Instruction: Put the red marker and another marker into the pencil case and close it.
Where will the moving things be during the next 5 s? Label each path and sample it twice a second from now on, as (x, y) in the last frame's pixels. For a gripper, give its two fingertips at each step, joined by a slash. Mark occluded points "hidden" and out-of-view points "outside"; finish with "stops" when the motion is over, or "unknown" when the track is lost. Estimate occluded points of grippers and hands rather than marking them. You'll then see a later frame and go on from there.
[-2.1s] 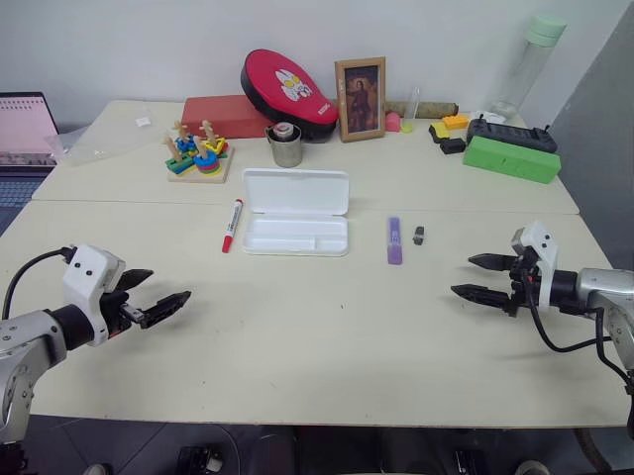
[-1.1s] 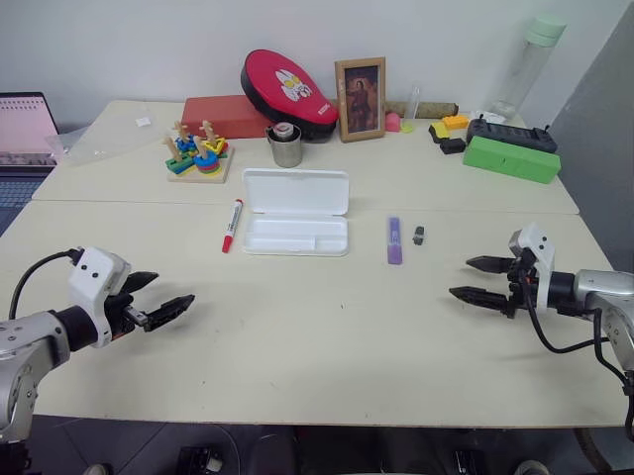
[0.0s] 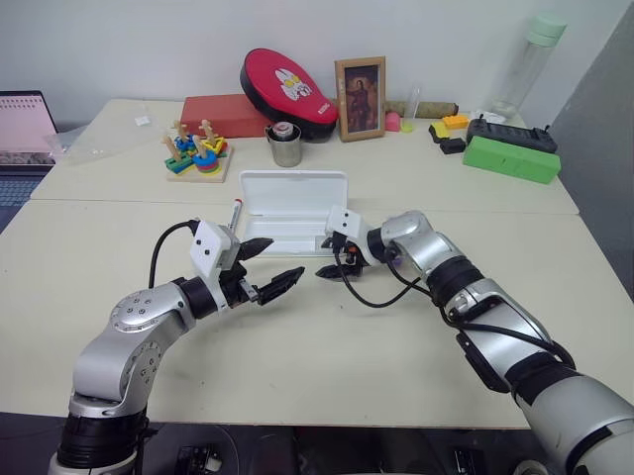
white plastic pencil case: (295, 213) (299, 219) (303, 238) (299, 274) stops
red and white marker: (232, 226) (232, 226) (232, 226) (232, 226) (232, 226) (232, 226) (233, 204) (235, 177) (263, 119) (278, 180) (293, 240)
left gripper: (273, 240)/(305, 268) (267, 238)/(300, 263) (250, 253)/(282, 279) (242, 266)/(274, 290) (221, 250)/(255, 266) (199, 235)/(235, 241) (214, 213)/(238, 220) (220, 189)/(237, 194) (251, 135)/(259, 142) (276, 164)/(285, 184) (301, 193)/(312, 226)
right gripper: (320, 245)/(315, 274) (319, 255)/(317, 265) (326, 277)/(324, 285) (329, 302)/(326, 312) (327, 244)/(319, 272) (325, 186)/(311, 231) (333, 171)/(317, 214) (341, 156)/(323, 199) (362, 134)/(347, 180) (376, 161)/(358, 203) (390, 189)/(369, 225)

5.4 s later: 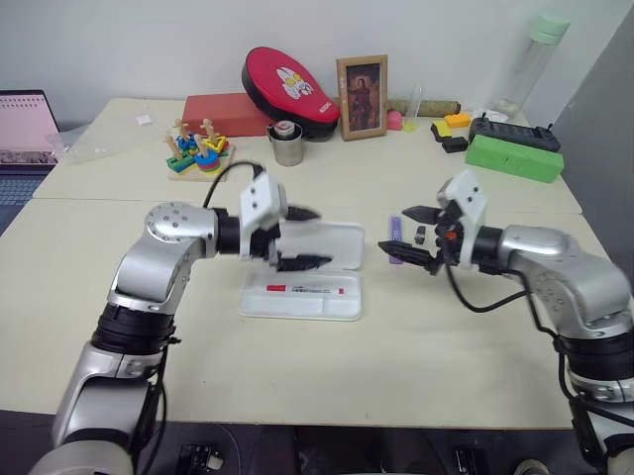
purple highlighter: (394, 240) (394, 240) (392, 225) (387, 188) (287, 258) (270, 304) (275, 305) stops
small black and grey eraser: (419, 236) hidden hidden hidden hidden (419, 236) (419, 236) (419, 236) (419, 236) (419, 236) (406, 235)
left gripper: (321, 216)/(333, 259) (334, 194)/(355, 235) (329, 181)/(356, 220) (303, 172)/(333, 208) (207, 272)/(239, 310) (196, 293)/(233, 332) (215, 266)/(250, 305) (234, 238)/(267, 278) (291, 202)/(322, 244) (337, 184)/(363, 227) (327, 194)/(351, 237)
right gripper: (401, 212)/(377, 243) (403, 237)/(375, 253) (401, 232)/(379, 238) (397, 192)/(386, 201) (305, 251)/(301, 273) (285, 297)/(282, 313) (280, 228)/(271, 263) (274, 158)/(260, 213) (359, 167)/(340, 195) (427, 231)/(404, 237) (408, 227)/(402, 231)

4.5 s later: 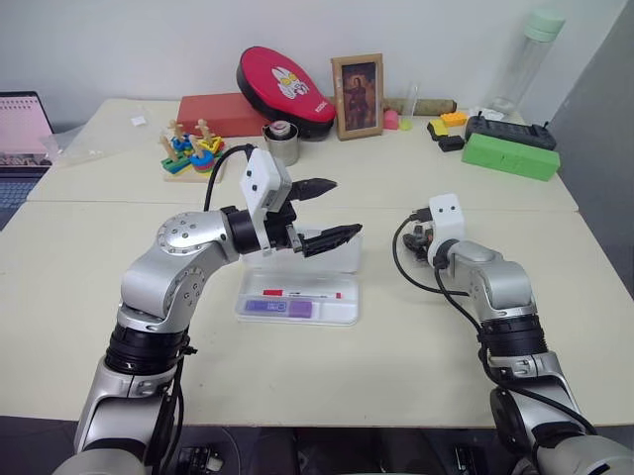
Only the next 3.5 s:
white plastic pencil case: (299, 274) (299, 274) (299, 274) (299, 274) (299, 274) (299, 276) (297, 286) (295, 296)
small black and grey eraser: (419, 236) (406, 235) (348, 246) (335, 307) (337, 310) (337, 311) (337, 311) hidden
left gripper: (337, 184)/(363, 227) (327, 194)/(351, 237) (278, 247)/(299, 289) (261, 261)/(284, 304) (261, 251)/(287, 292) (226, 222)/(264, 252) (218, 244)/(256, 275) (223, 266)/(258, 302)
right gripper: (427, 231)/(404, 237) (408, 227)/(402, 231) (343, 240)/(340, 246) (324, 294)/(321, 307) (315, 259)/(308, 301) (307, 192)/(297, 212) (310, 248)/(308, 253) (309, 290)/(307, 296)

